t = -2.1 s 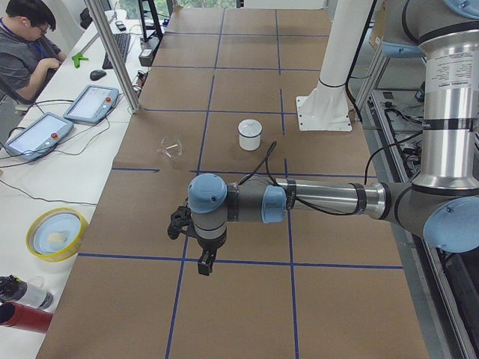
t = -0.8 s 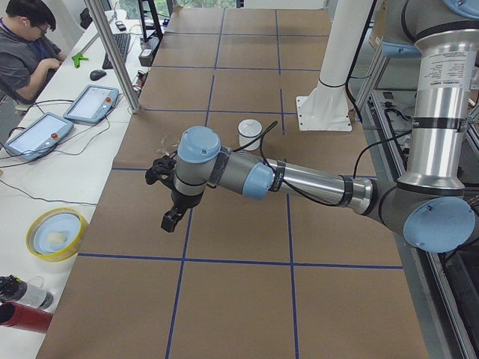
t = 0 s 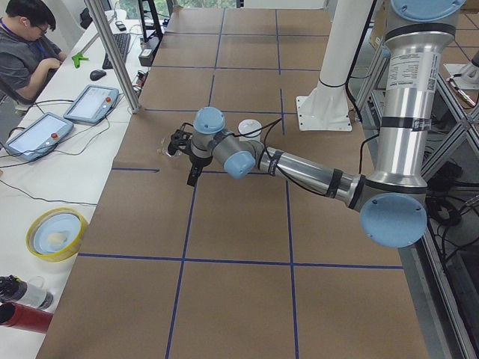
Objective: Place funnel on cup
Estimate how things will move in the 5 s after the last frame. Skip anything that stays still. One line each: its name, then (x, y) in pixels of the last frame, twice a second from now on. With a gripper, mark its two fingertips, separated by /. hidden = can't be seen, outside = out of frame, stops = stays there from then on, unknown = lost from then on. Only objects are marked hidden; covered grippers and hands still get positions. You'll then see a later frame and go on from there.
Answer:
white round lid: (250, 127) (250, 127) (250, 127) (250, 127) (250, 127) (249, 127) (250, 128) (252, 135) (255, 141) (257, 147) (260, 154)
robot's left gripper: (194, 183)/(202, 163) (233, 151)/(233, 133) (256, 123)/(252, 109) (253, 124)/(251, 111) (252, 130)/(250, 116) (252, 130)/(251, 117) (251, 127)/(250, 121) (246, 123)/(245, 118) (249, 127)/(250, 122) (259, 147)/(260, 141) (263, 159)/(263, 153)

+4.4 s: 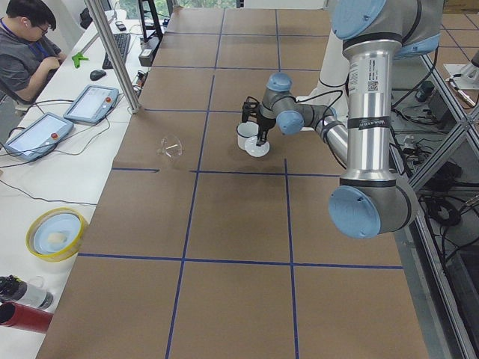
white round lid: (257, 147) (259, 154) (262, 160) stops
robot's left gripper: (258, 145)/(258, 139) (263, 158)/(263, 153) (264, 160)/(264, 154) (264, 162)/(264, 152) (252, 145)/(251, 128) (228, 121)/(221, 103) (203, 127)/(192, 110) (186, 144)/(174, 130) (173, 146)/(161, 132) (166, 145)/(155, 133) (158, 138)/(158, 138)

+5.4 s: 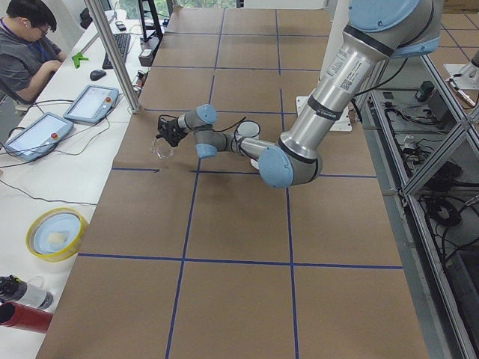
clear glass funnel: (162, 148) (162, 148) (162, 147) (160, 146) (158, 145) (161, 123) (188, 107) (223, 97) (245, 110) (256, 119) (253, 124)
robot's left gripper: (158, 138)/(158, 138) (164, 144)/(155, 132) (164, 149)/(154, 136) (158, 146)/(152, 138) (151, 138)/(151, 137) (152, 113)/(152, 112) (176, 89)/(175, 88) (220, 91)/(220, 90) (253, 106)/(253, 106) (254, 114)/(254, 113) (251, 120)/(251, 119)

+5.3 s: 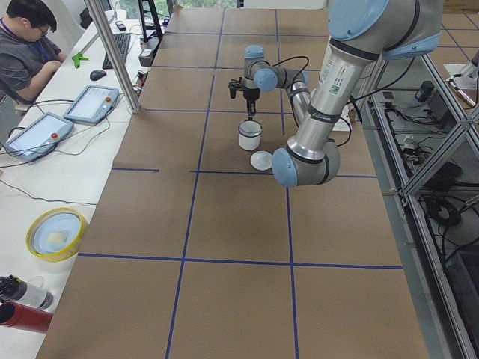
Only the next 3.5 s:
robot's left gripper: (250, 121)/(250, 121) (250, 122)/(250, 119) (240, 118)/(240, 105) (212, 152)/(220, 136) (199, 228)/(212, 206) (218, 268)/(228, 241) (225, 273)/(232, 246) (223, 271)/(232, 244)

